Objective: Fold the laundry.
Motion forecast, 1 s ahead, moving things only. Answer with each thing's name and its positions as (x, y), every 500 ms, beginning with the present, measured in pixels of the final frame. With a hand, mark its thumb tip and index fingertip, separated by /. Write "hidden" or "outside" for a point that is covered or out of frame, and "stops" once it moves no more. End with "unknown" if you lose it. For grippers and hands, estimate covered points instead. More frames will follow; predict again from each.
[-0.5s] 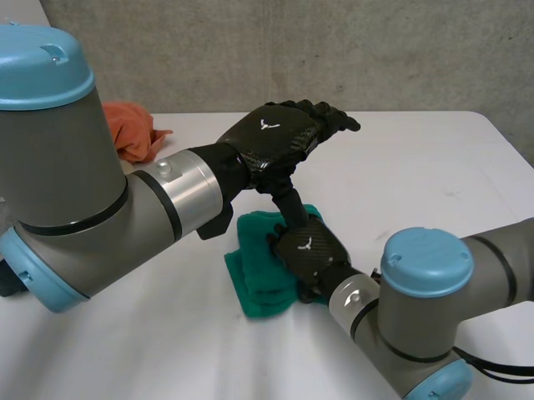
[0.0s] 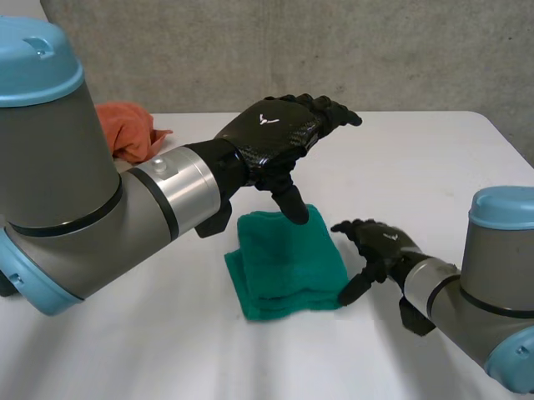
green towel: (286, 263) (286, 263) (407, 186)
left robot hand: (301, 220)/(359, 122) (298, 224)/(355, 126) (300, 213)/(356, 107)
right robot hand: (342, 301)/(333, 229) (318, 303)/(307, 240) (426, 182)/(424, 156)

